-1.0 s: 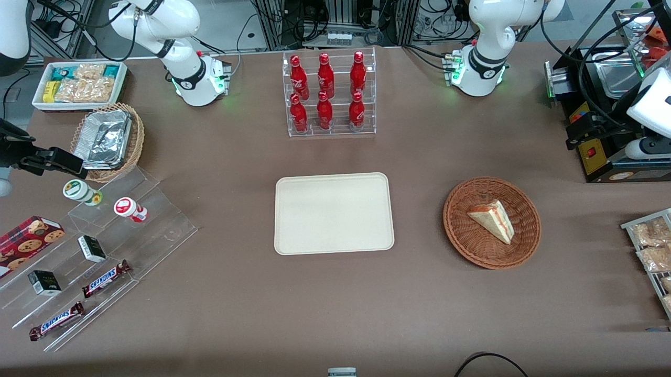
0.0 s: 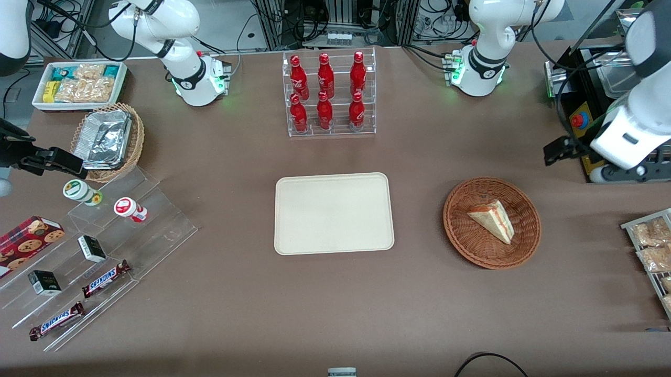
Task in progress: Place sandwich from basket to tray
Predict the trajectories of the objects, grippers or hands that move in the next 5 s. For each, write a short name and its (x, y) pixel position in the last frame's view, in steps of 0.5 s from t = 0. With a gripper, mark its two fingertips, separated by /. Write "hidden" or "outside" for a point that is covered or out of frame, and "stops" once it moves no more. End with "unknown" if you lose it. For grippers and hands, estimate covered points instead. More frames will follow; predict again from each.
triangular sandwich: (494, 220) (494, 220) (494, 220) (494, 220) (494, 220) (494, 220) (494, 221) (491, 220) (486, 217) (434, 216) (379, 215)
gripper: (548, 162)/(589, 160) (523, 197)/(554, 187) (503, 207)/(526, 190) (496, 212)/(518, 195) (488, 218)/(508, 200) (483, 218)/(503, 201) (482, 218)/(497, 205) (491, 215)/(496, 210) (484, 205)/(489, 202) (430, 201)/(435, 199) (371, 196)/(376, 196)

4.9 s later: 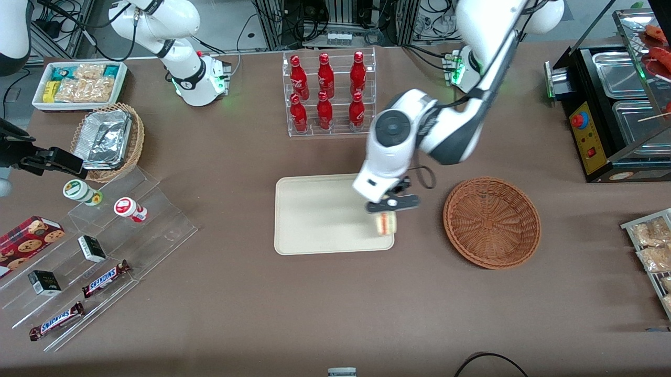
triangular sandwich: (385, 216) (345, 210) (334, 206) stops
gripper: (378, 197)/(383, 196) (340, 196)/(345, 196) (333, 195)/(338, 195) (329, 195)/(340, 194) (314, 196)/(343, 195) (361, 190)/(396, 184) (449, 175)/(488, 170) (519, 146)/(561, 145) (548, 139)/(590, 138) (555, 148)/(598, 146) (564, 151)/(607, 149)

